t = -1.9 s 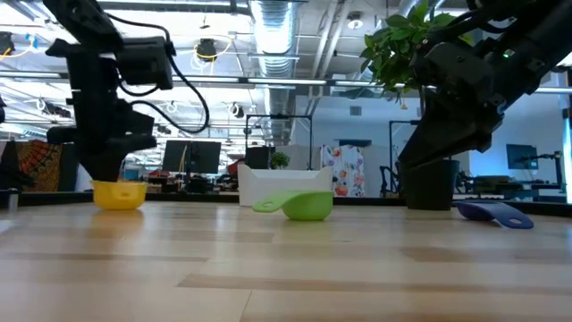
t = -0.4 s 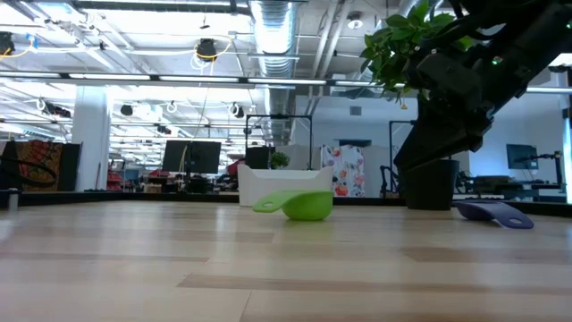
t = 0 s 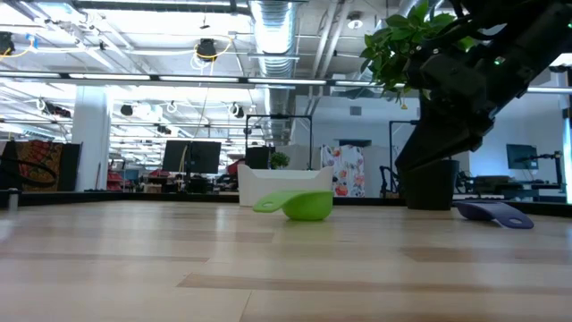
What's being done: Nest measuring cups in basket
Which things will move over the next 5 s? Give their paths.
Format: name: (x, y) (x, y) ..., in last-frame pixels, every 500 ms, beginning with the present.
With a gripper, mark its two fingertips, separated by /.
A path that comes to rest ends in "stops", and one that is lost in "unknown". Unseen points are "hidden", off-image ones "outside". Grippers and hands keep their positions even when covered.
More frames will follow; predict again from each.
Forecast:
green measuring cup: (299, 205) (299, 205) (299, 205) (299, 205) (299, 205) (299, 205) (299, 205) (299, 205) (300, 205) (305, 204) (254, 191)
robot's left gripper: outside outside outside outside outside (108, 29)/(108, 29) (275, 108)/(275, 108) (310, 137)/(316, 135) (307, 192)/(313, 196) (305, 199)/(306, 200) (254, 182)/(255, 182)
robot's right gripper: (396, 167)/(400, 171) (398, 168)/(402, 171) (401, 168)/(404, 171) (407, 167)/(409, 171) (409, 168)/(411, 172) (456, 166)/(456, 171) (568, 170)/(565, 179) outside (560, 156)/(561, 168) (546, 160)/(548, 170) (494, 151)/(496, 160)

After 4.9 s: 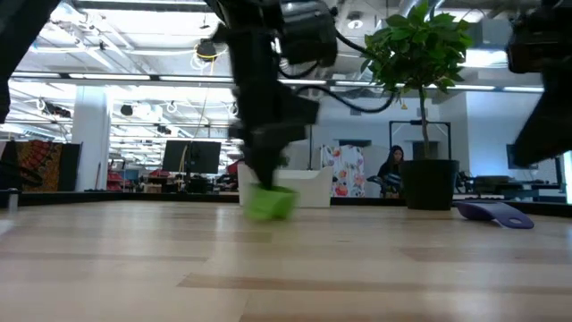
green measuring cup: (270, 203) (191, 143) (38, 59) hidden hidden hidden hidden hidden hidden hidden hidden
robot's left gripper: (268, 194)/(268, 194) (203, 123)/(203, 123) (24, 56)/(24, 56) outside outside outside outside outside outside outside (208, 55)/(208, 55)
robot's right gripper: (508, 154)/(510, 163) (444, 141)/(446, 148) (420, 148)/(423, 153) (423, 152)/(424, 156) (425, 153)/(426, 156) (426, 153)/(427, 157) (427, 153)/(428, 158) (429, 152)/(429, 157) (429, 153)/(429, 157) (429, 153)/(430, 157) (525, 175)/(524, 179)

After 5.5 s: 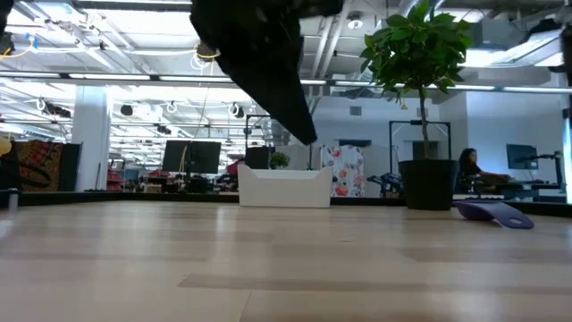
teal measuring cup: hidden hidden hidden hidden (504, 135) (335, 113) (322, 112) (310, 111) (300, 110) (304, 112) (308, 115)
robot's left gripper: (318, 139)/(318, 139) (305, 103)/(305, 103) (273, 89)/(274, 87) (231, 77)/(232, 75) (192, 92)/(193, 90) (243, 78)/(246, 74) (292, 62)/(299, 48) (297, 61)/(304, 51) (310, 97)/(317, 93) (299, 102)/(300, 102) (298, 114)/(302, 113)
robot's right gripper: outside outside outside outside (481, 141)/(477, 142) (333, 119)/(334, 121) (320, 110)/(321, 112) (314, 111)/(316, 113) stops

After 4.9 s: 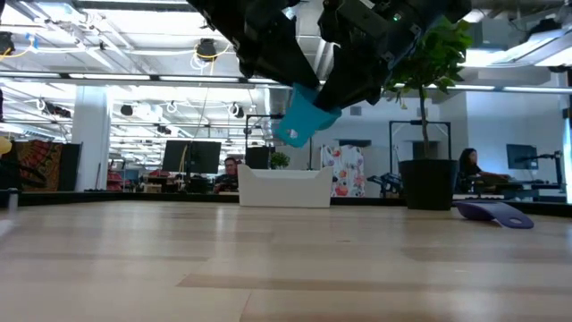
teal measuring cup: (307, 114) (309, 118) (310, 116) (256, 132) hidden hidden hidden hidden hidden hidden hidden
robot's left gripper: (298, 109)/(301, 108) (297, 122)/(299, 122) (294, 112)/(294, 111) (259, 116)/(259, 116) (128, 68)/(128, 68) outside outside outside outside outside outside
robot's right gripper: (312, 110)/(313, 112) (311, 109)/(312, 111) (311, 100)/(313, 105) (326, 76)/(326, 90) (340, 113)/(342, 122) (346, 125)/(347, 132) (348, 127)/(349, 134) (348, 127)/(349, 134) (348, 127)/(349, 134) (351, 127)/(349, 134) (356, 124)/(351, 133)

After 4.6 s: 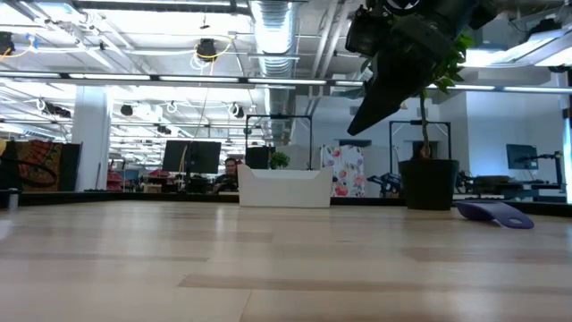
purple measuring cup: (493, 214) (493, 214) (493, 214) (493, 214) (493, 214) (493, 214) (494, 214) (495, 214) (483, 208) (462, 207) (442, 213)
robot's left gripper: outside outside outside outside outside outside (137, 130)/(137, 130) (250, 130)/(250, 130) (268, 123)/(268, 123) (346, 122)/(353, 118) (362, 146)/(374, 139)
robot's right gripper: (354, 126)/(350, 134) (356, 124)/(351, 133) (356, 124)/(352, 133) (360, 128)/(355, 136) (379, 140)/(372, 146) (456, 153)/(454, 153) (487, 189)/(499, 189) (486, 206)/(494, 205) (467, 212)/(469, 212) (425, 189)/(425, 190) (398, 211)/(398, 212)

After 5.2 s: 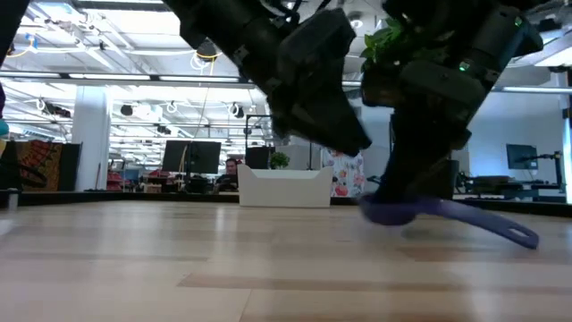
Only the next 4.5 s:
purple measuring cup: (433, 215) (419, 217) (410, 218) (392, 203) hidden hidden hidden hidden hidden hidden
robot's left gripper: (361, 152)/(371, 145) (351, 161)/(361, 157) (384, 199)/(397, 200) (367, 212)/(370, 213) (214, 119)/(213, 118) outside outside outside outside outside
robot's right gripper: (381, 202)/(382, 203) (393, 168)/(393, 173) (452, 130)/(447, 137) (452, 133)/(448, 138) (432, 143)/(432, 146) (422, 139)/(423, 143) (422, 140)/(422, 144) (414, 144)/(414, 149) (419, 144)/(420, 150) (425, 142)/(425, 148)

